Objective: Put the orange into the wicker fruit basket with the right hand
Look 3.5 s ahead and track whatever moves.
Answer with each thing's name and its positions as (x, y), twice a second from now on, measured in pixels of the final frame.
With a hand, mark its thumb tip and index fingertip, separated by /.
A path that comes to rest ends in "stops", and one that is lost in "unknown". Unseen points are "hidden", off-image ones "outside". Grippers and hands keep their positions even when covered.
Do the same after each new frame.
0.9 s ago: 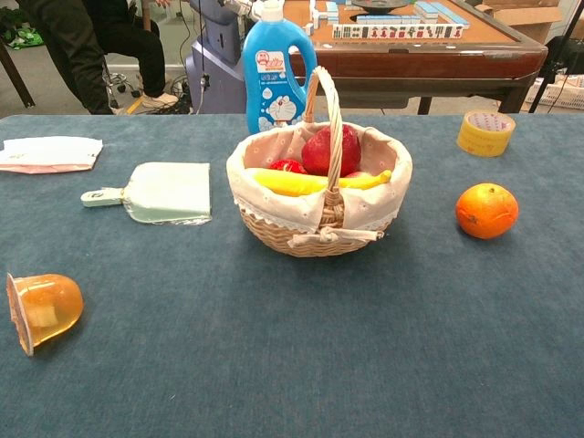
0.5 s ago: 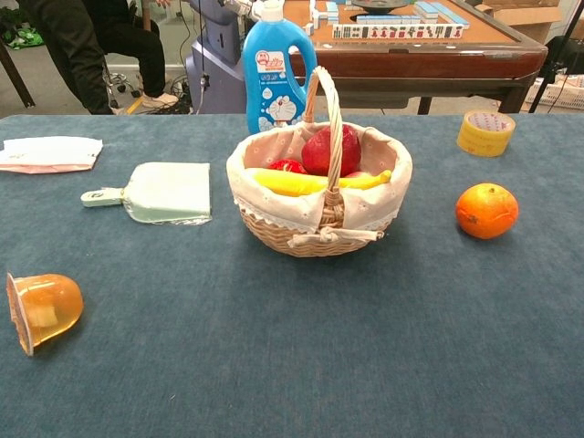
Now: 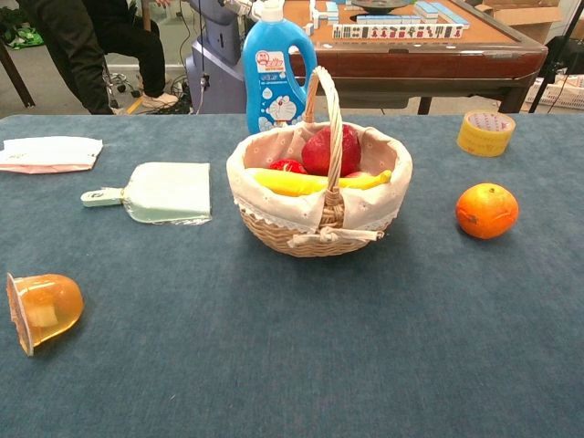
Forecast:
orange: (486, 211) (486, 211) (484, 207) (460, 175) (398, 118) (383, 135) (374, 146) (374, 146)
five-fingered robot hand: outside (575, 217)/(511, 136) (530, 228)/(477, 169) (492, 182)/(458, 146) (449, 123)/(416, 75) (529, 121)/(488, 41) (577, 120)/(531, 21) outside

